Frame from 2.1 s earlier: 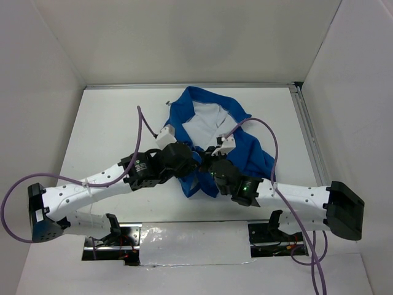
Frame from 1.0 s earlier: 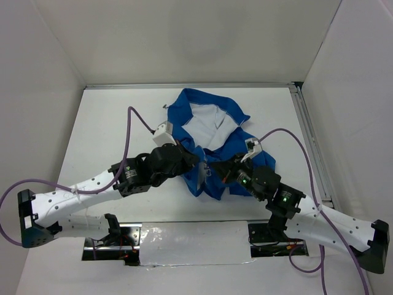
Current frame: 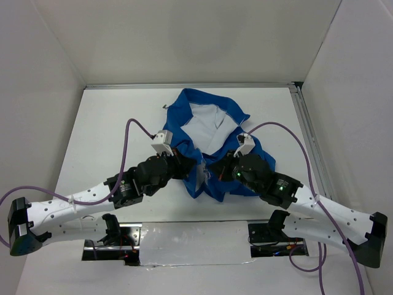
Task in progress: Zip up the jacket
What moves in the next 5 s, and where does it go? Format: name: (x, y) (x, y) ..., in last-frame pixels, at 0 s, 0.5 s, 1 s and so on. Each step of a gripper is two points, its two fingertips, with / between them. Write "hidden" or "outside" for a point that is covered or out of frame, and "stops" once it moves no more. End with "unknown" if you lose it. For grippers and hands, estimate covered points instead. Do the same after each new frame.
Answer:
robot's left gripper: (195, 160)/(195, 160) (194, 161)/(194, 161) (193, 162)/(193, 162) (193, 162)/(193, 162) (193, 162)/(193, 162) (195, 162)/(195, 162) (195, 162)/(195, 162) (195, 162)/(195, 162) (194, 165)/(194, 165) (198, 168)/(198, 168) (202, 180)/(202, 180)

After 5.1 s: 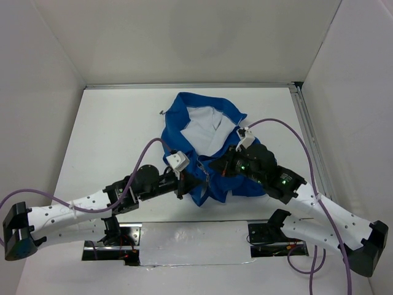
robot's left gripper: (202, 181)/(202, 181) (200, 181)/(200, 181) (194, 181)/(194, 181) (192, 183)/(192, 183) (194, 186)/(194, 186) (195, 185)/(195, 185) (197, 185)/(197, 185) (198, 185)/(198, 185) (197, 185)/(197, 185) (195, 185)/(195, 185) (185, 187)/(198, 188)
robot's right gripper: (210, 163)/(210, 163) (210, 169)/(211, 169) (206, 178)/(219, 173) (196, 200)/(211, 185) (193, 198)/(207, 190) (193, 198)/(203, 195) (191, 194)/(201, 192) (193, 190)/(199, 190) (199, 188)/(199, 188) (206, 186)/(206, 186) (200, 186)/(200, 186)

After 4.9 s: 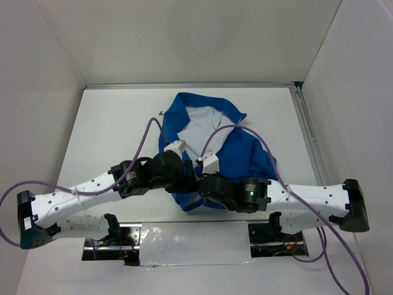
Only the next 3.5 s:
blue jacket with white lining: (212, 153) (212, 154) (212, 154) (213, 154) (215, 157) (221, 150) stops
robot's left gripper: (187, 186)/(200, 187) (182, 195)/(196, 193) (191, 189)/(191, 189) (190, 190)/(190, 190) (183, 204)/(183, 204) (171, 189)/(180, 186) (157, 188)/(176, 183) (149, 188)/(168, 184)
robot's right gripper: (201, 186)/(201, 186) (196, 189)/(196, 189) (195, 190)/(195, 190) (202, 176)/(202, 176) (220, 129)/(220, 129) (230, 77)/(241, 79) (258, 64)/(278, 73) (291, 112)/(309, 127)

